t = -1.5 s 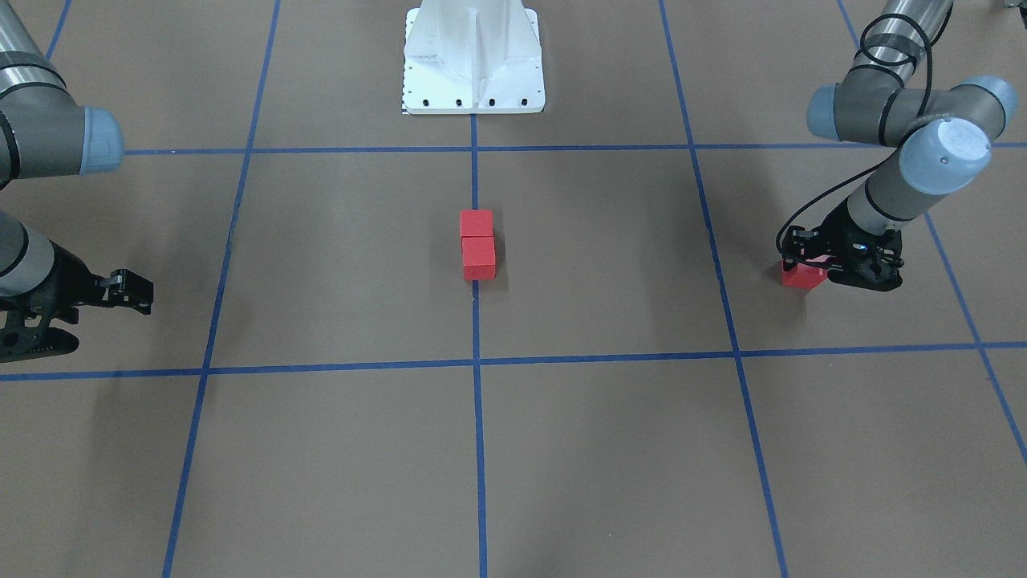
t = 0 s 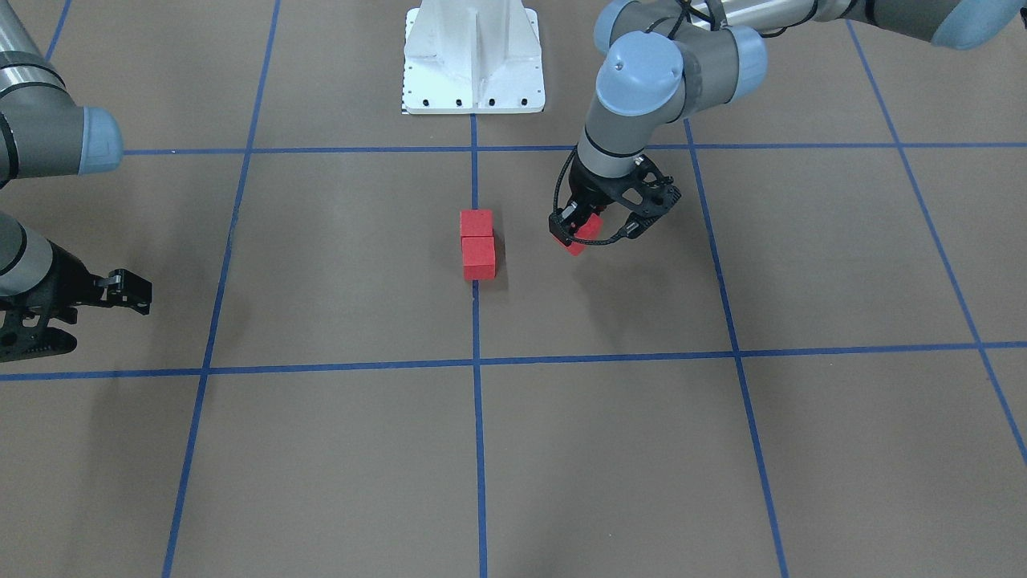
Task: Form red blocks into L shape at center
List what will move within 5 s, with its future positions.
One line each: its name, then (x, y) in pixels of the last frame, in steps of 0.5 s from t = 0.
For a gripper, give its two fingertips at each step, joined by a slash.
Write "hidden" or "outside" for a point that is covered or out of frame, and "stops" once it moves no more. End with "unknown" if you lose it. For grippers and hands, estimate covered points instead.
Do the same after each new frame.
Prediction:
red cube: (583, 233) (570, 238) (556, 244) (544, 249) (536, 253) (527, 257) (520, 260) (517, 258) stops
robot's left gripper: (590, 227)/(568, 245) (567, 228)/(550, 252) (550, 232)/(536, 257) (545, 240)/(534, 266) (537, 247)/(533, 275) (523, 251)/(520, 280) (520, 251)/(519, 279) (519, 250)/(517, 278) stops

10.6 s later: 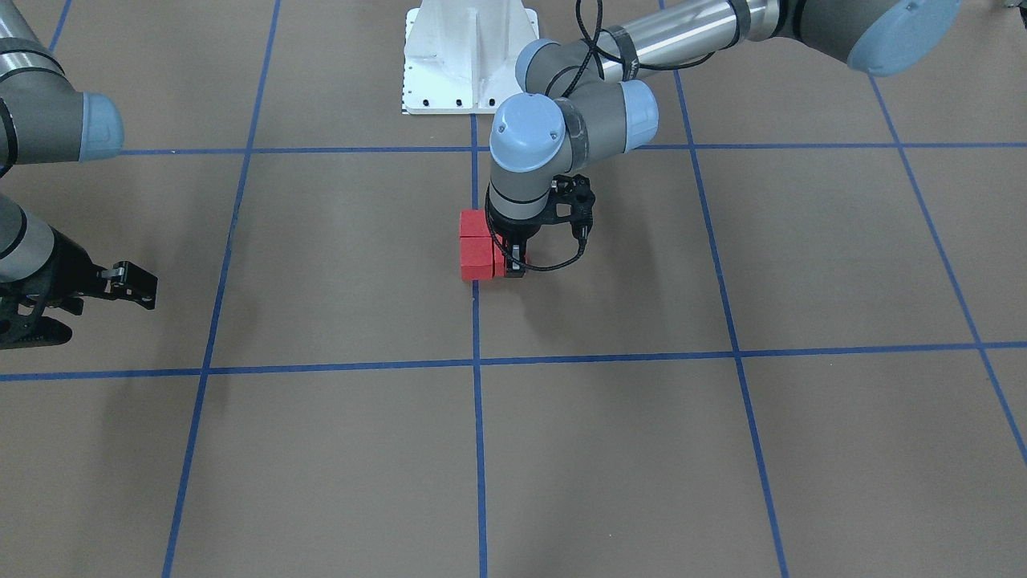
robot's left gripper: (509, 247)/(510, 275) (508, 247)/(509, 275) (508, 247)/(508, 275) (506, 251)/(506, 279) (505, 238)/(505, 285) (504, 230)/(503, 280) (553, 187)/(540, 234) (696, 166)/(662, 199) (870, 210)/(814, 227) outside/(969, 278) outside
robot's right gripper: (151, 303)/(83, 308) (150, 302)/(83, 307) (150, 302)/(83, 308) (150, 302)/(83, 308) (151, 303)/(83, 307) (150, 303)/(83, 307) (149, 303)/(82, 307) (133, 308)/(65, 312) (60, 324)/outside outside outside

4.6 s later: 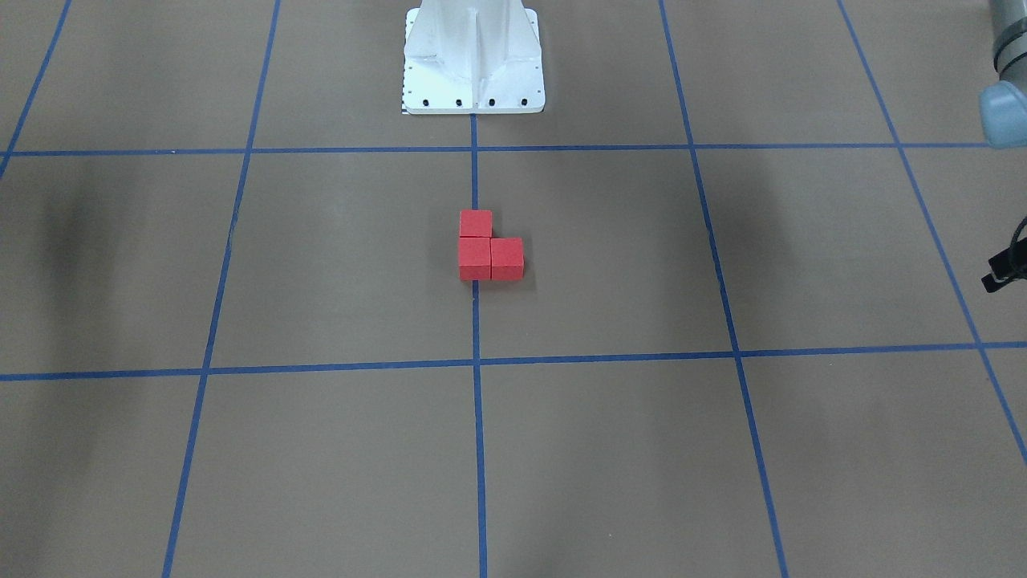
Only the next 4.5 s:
robot's left gripper: outside/(986, 284) outside outside outside stops

